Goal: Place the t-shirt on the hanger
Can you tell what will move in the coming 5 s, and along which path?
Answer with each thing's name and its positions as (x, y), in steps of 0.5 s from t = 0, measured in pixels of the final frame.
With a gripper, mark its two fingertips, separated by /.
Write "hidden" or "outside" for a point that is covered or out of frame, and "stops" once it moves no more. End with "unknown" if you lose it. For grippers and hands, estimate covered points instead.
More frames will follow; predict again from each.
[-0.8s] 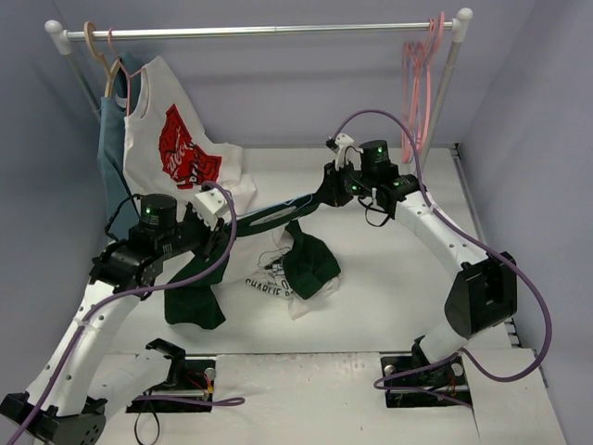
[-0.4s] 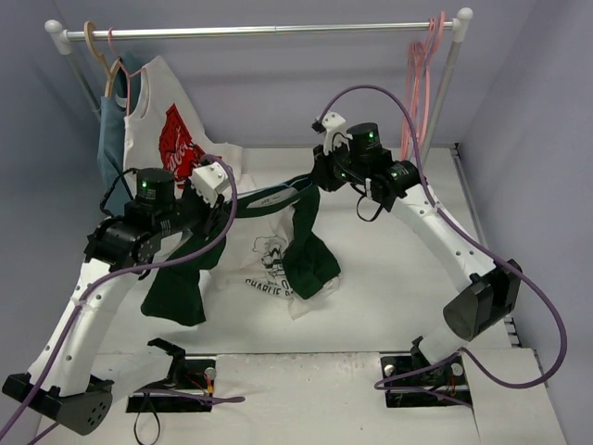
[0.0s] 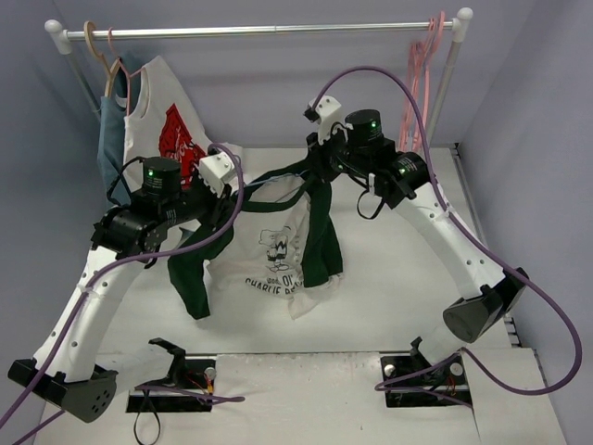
white and green t-shirt: (261, 239) (271, 221) (272, 251) (278, 258) (280, 258) (280, 258) (280, 258) (280, 257) (284, 256) (289, 232) (292, 156)
light blue hanger: (272, 184) (266, 160) (274, 206) (275, 219) (275, 220) (276, 221) (279, 223) (278, 220) (280, 211) (281, 164) (294, 60)
robot's left gripper: (234, 204)/(235, 205) (254, 177)/(256, 179) (265, 221)/(266, 222) (267, 232)/(268, 233) (268, 235)/(268, 236) (267, 237)/(268, 238) (269, 237)/(269, 238) (270, 235)/(270, 236) (255, 227)/(260, 234) (198, 192)/(223, 200) (153, 182)/(184, 182)
robot's right gripper: (303, 164)/(303, 164) (286, 144)/(286, 144) (294, 205)/(295, 205) (291, 215)/(292, 213) (300, 215)/(313, 199) (328, 220)/(338, 201) (323, 234)/(326, 217) (320, 230)/(320, 227) (329, 222)/(329, 221) (335, 200)/(336, 199) (350, 84)/(351, 82)

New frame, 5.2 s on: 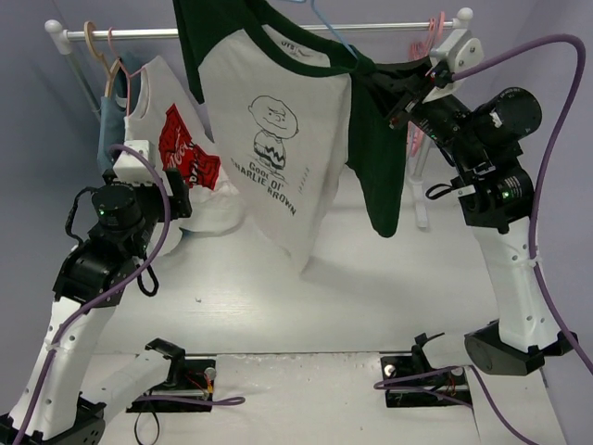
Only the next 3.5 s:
white and green t-shirt: (292, 121) (301, 156) (310, 172) (306, 164) stops
light blue hanger: (301, 15) (300, 63) (309, 76) (309, 65) (305, 76) stops
robot's left gripper: (154, 186)/(185, 185) (163, 202)/(192, 201) (173, 212)/(201, 211) (175, 214)/(203, 213) (174, 221)/(202, 220) (161, 237)/(189, 234) (155, 267)/(183, 263) (160, 271)/(187, 268)
robot's right gripper: (358, 67)/(360, 66) (341, 126)/(342, 126) (340, 114)/(341, 114) (330, 101)/(332, 101) (324, 129)/(354, 120) (390, 198)/(430, 189) (397, 228)/(434, 226) (403, 227)/(439, 229)

